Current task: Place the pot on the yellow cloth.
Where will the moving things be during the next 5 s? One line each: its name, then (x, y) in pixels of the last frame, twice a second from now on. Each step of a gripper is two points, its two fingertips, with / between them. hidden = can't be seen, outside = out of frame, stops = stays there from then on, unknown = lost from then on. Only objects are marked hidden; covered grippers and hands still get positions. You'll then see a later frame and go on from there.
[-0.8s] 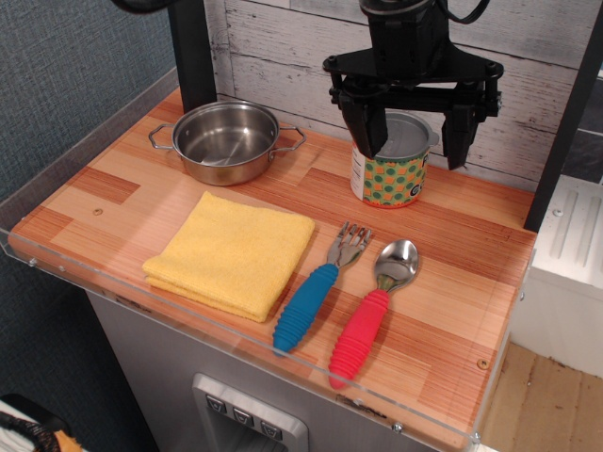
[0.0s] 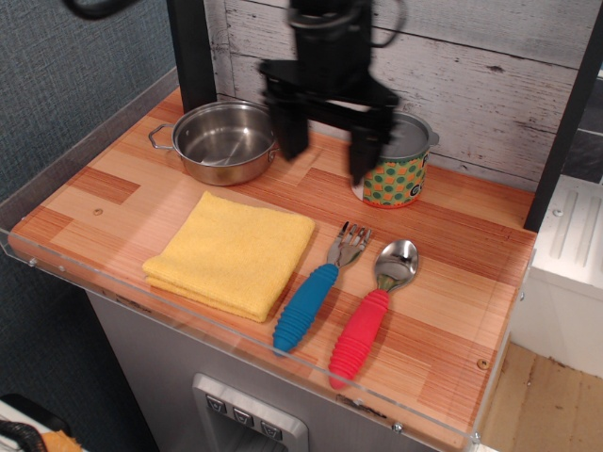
small steel pot: (226, 143) (226, 143) (226, 143) (226, 143) (221, 141) (214, 137) (213, 127) (215, 129) (210, 181) (213, 216) (216, 220)
black robot gripper: (292, 157)/(358, 184) (250, 141)/(297, 172) (226, 137)/(261, 171) (229, 152)/(261, 184) (230, 157)/(253, 180) (231, 160)/(243, 173) (236, 153)/(244, 161) (247, 155)/(256, 162) (251, 207)/(261, 214) (257, 244)/(268, 251) (258, 250)/(269, 256)

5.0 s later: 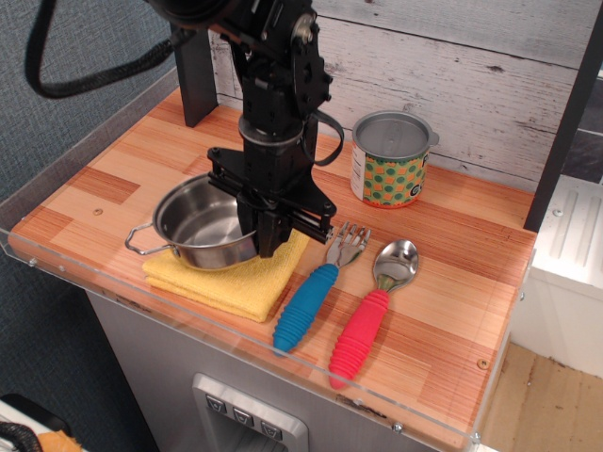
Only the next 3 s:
small steel pot: (216, 220) (220, 229) stops
black robot gripper: (258, 250)/(269, 256) (256, 258)/(274, 266) (245, 247)/(292, 266) (244, 218)/(302, 243) (251, 180)/(310, 206) (258, 150)/(323, 170) (259, 138)/(331, 152)

